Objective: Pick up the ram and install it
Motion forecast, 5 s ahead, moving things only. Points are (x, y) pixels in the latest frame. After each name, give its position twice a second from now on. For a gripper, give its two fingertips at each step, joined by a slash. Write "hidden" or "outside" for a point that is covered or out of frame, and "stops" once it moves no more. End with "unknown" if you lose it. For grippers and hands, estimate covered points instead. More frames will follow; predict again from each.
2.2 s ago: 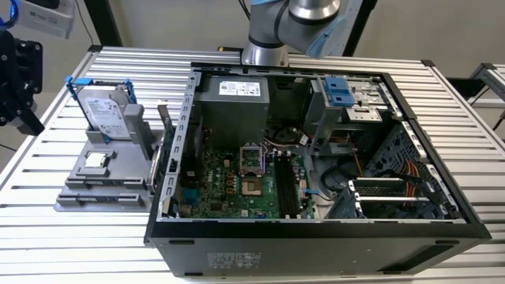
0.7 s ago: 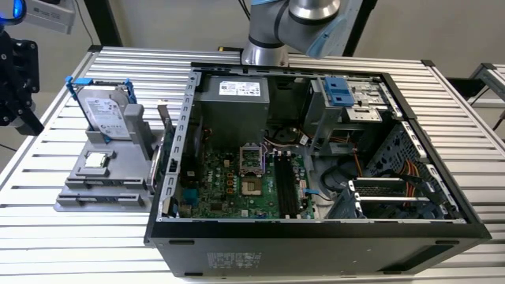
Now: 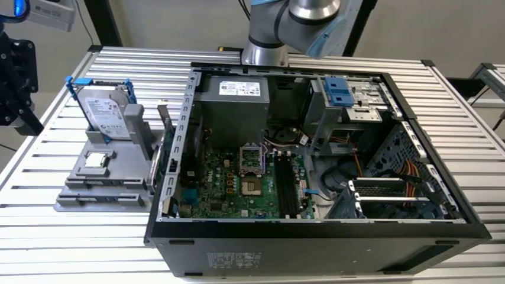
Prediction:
gripper: (34, 131)/(34, 131) (33, 131)/(33, 131) (33, 131)/(33, 131) (33, 131)/(33, 131) (33, 131)/(33, 131) (33, 131)/(33, 131) (33, 131)/(33, 131) (33, 131)/(33, 131) (33, 132)/(33, 132) (39, 101)/(14, 152) (39, 101)/(14, 152)

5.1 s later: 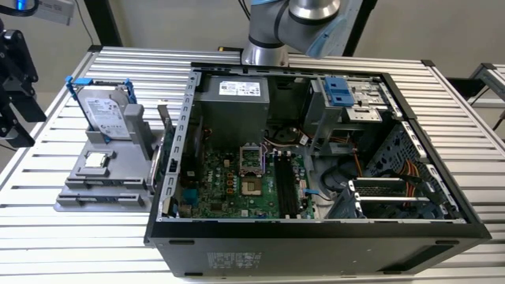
gripper: (39, 101)/(14, 152) (39, 101)/(14, 153) (40, 101)/(15, 152) (41, 101)/(16, 153) (42, 102)/(16, 153) (42, 102)/(16, 153) (43, 102)/(18, 153) (45, 103)/(20, 154) (47, 103)/(20, 154) (49, 104)/(19, 155) (52, 104)/(18, 155)

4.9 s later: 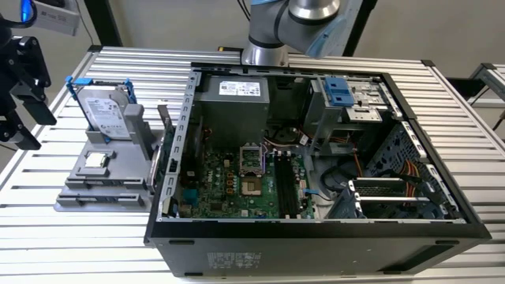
gripper: (51, 104)/(18, 155) (53, 105)/(18, 156) (55, 106)/(20, 157) (56, 108)/(21, 158) (57, 109)/(23, 160) (58, 110)/(24, 161) (58, 111)/(25, 161) (59, 112)/(26, 162) (60, 113)/(27, 163) stops

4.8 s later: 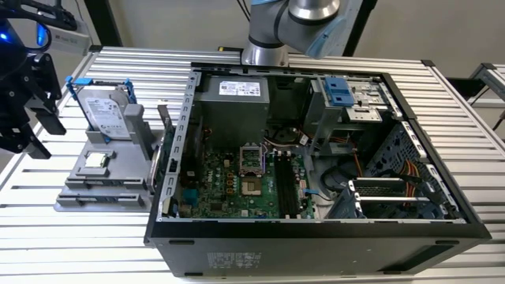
gripper: (61, 115)/(29, 165) (62, 116)/(30, 166) (63, 117)/(31, 167) (64, 119)/(33, 168) (65, 120)/(34, 169) (65, 121)/(34, 170) (66, 122)/(35, 171) (67, 123)/(36, 172) stops

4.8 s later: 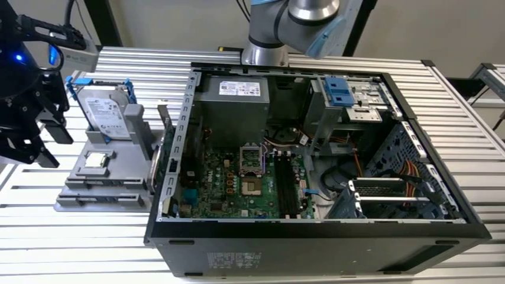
gripper: (69, 125)/(39, 174) (69, 126)/(40, 175) (70, 127)/(41, 176) (70, 128)/(42, 177) (71, 129)/(43, 178) (72, 130)/(43, 179) (72, 131)/(44, 180) (73, 132)/(45, 180) stops

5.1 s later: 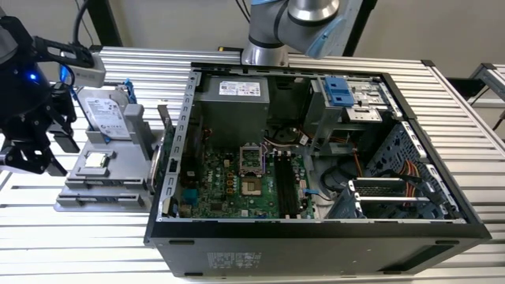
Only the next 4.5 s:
gripper: (75, 135)/(48, 183) (76, 136)/(49, 184) (76, 137)/(50, 185) (77, 138)/(50, 186) (77, 139)/(51, 187) (78, 140)/(52, 188) (79, 141)/(53, 188) stops

